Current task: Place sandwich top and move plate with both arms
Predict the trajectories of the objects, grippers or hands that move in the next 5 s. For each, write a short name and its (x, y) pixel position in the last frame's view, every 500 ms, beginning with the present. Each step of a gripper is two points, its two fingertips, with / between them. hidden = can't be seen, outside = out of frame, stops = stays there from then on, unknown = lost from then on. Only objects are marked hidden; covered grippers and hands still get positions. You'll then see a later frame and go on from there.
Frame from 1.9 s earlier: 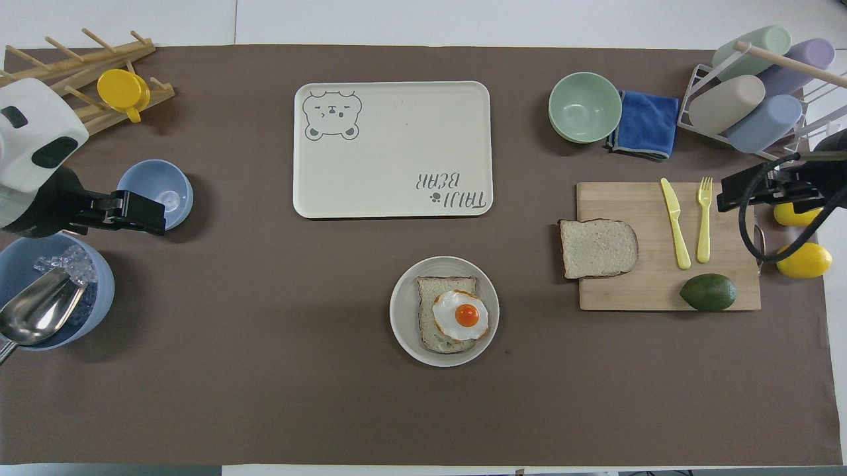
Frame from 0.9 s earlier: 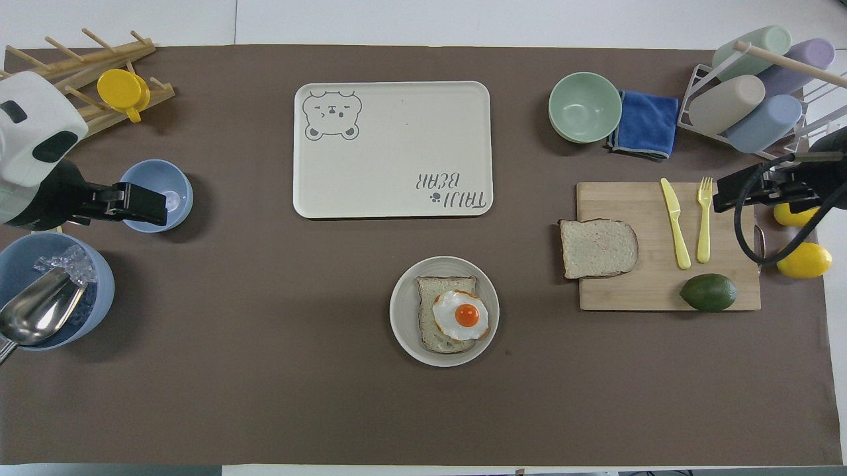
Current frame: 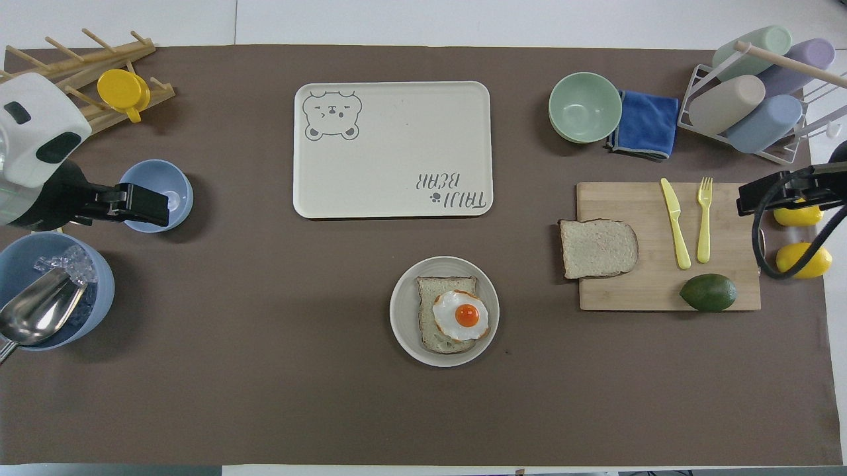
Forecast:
plain bread slice: (598, 249) (598, 249) (598, 249) (598, 249) (598, 249) (598, 249) (601, 247) (596, 261) (562, 304) (493, 309) (471, 305)
robot's right gripper: (820, 202)/(744, 207) (675, 203)/(612, 224) (576, 215)/(531, 238) (597, 216)/(551, 228) (592, 232)/(547, 240) (592, 238)/(554, 245) (587, 249)/(564, 253) (584, 261)/(576, 263) (549, 307)/(543, 307) (486, 314)/(479, 314) (467, 307)/(461, 308)

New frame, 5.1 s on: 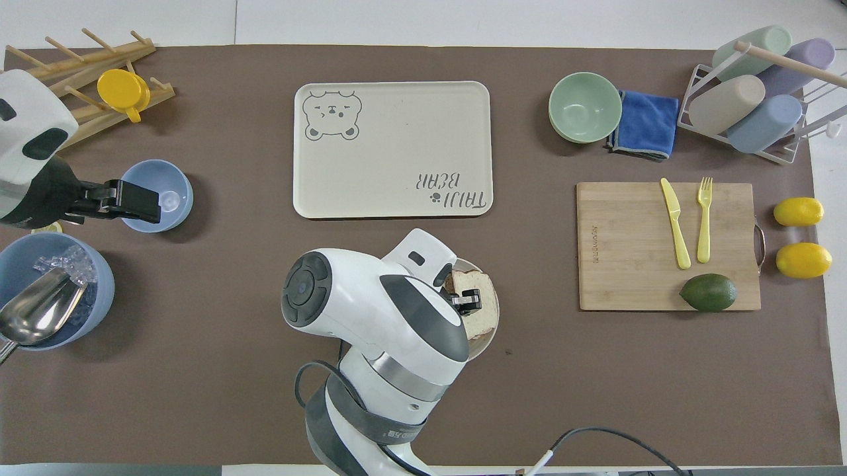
plain bread slice: (468, 304) (459, 307) (453, 309) (450, 311) stops
robot's left gripper: (151, 212)/(79, 214) (150, 212)/(78, 214) (149, 211)/(77, 213) (149, 211)/(77, 213) (156, 212)/(86, 214) (259, 240)/(200, 243) (361, 281)/(310, 280) (393, 307)/(346, 306) (407, 325)/(366, 327) (409, 329)/(380, 334) (400, 325)/(390, 327)
robot's right gripper: (465, 307)/(459, 308) (452, 309)/(446, 310) (441, 313)/(432, 314) (449, 311)/(402, 317) (512, 259)/(456, 259) (631, 235)/(568, 226) (735, 231)/(670, 230) (774, 224)/(709, 233) (796, 232)/(730, 240) (788, 233)/(722, 243) (793, 233)/(725, 236)

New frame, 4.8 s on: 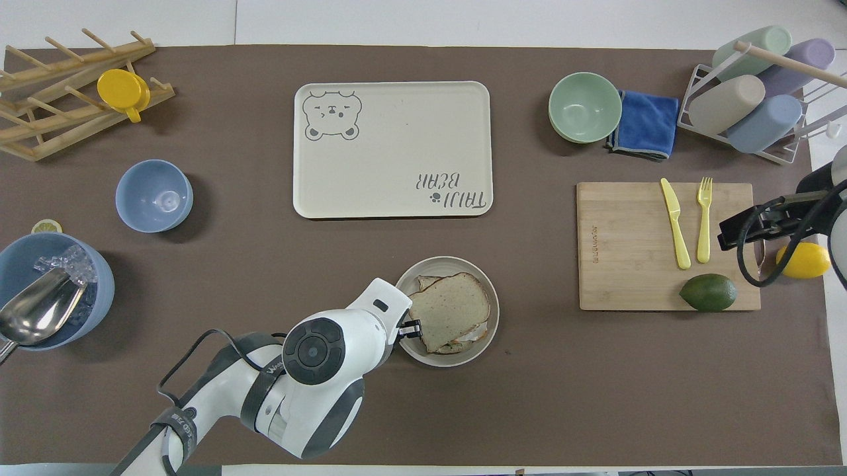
plain bread slice: (446, 311) (447, 313) (438, 289) (417, 240) (395, 178) (393, 145) stops
round white plate: (445, 311) (445, 313) (433, 291) (413, 244) (393, 185) (390, 152) stops
bread slice with fried egg: (449, 315) (451, 316) (440, 294) (420, 248) (399, 189) (397, 156) stops
robot's left gripper: (403, 326)/(388, 329) (397, 323)/(395, 323) (388, 312)/(387, 312) (357, 255)/(355, 256) (329, 186)/(327, 187) (344, 160)/(342, 161) (344, 159)/(335, 163) (334, 141)/(292, 158) (248, 141)/(194, 156) (193, 172)/(129, 187) (169, 245)/(102, 253)
robot's right gripper: (790, 234)/(724, 242) (797, 229)/(728, 232) (807, 227)/(737, 229) stops

